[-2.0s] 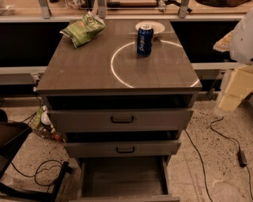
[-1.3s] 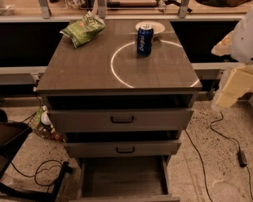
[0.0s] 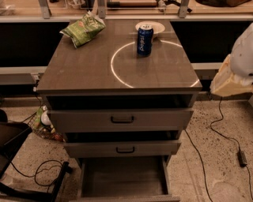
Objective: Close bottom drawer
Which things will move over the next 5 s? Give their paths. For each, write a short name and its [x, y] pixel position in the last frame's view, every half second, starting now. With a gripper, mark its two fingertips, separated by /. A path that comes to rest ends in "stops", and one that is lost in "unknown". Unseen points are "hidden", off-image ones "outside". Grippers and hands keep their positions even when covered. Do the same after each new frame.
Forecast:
white robot gripper with beige fingers: [211, 85]/[212, 92] [211, 112]/[212, 117] [201, 136]/[201, 142] [194, 152]/[191, 159] [192, 155]/[189, 161] [189, 167]/[187, 173] [187, 183]/[185, 190] [183, 192]/[181, 196] [178, 200]/[177, 200] [171, 200]/[171, 200] [167, 200]/[166, 200]

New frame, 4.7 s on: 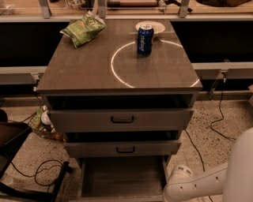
gray drawer with black handle: [124, 178] [124, 178] [124, 178] [124, 178] [124, 178] [124, 176] [124, 173] [124, 169] [124, 165] [124, 160] [124, 154]
white robot gripper with beige fingers: [169, 200]/[168, 200] [165, 200]/[165, 200] [161, 200]/[161, 200] [157, 200]/[156, 200] [150, 200]/[149, 200] [148, 200]/[147, 200] [145, 198]/[145, 200] [143, 195]/[143, 199] [142, 190]/[142, 194] [140, 184]/[141, 188] [138, 177]/[139, 181]

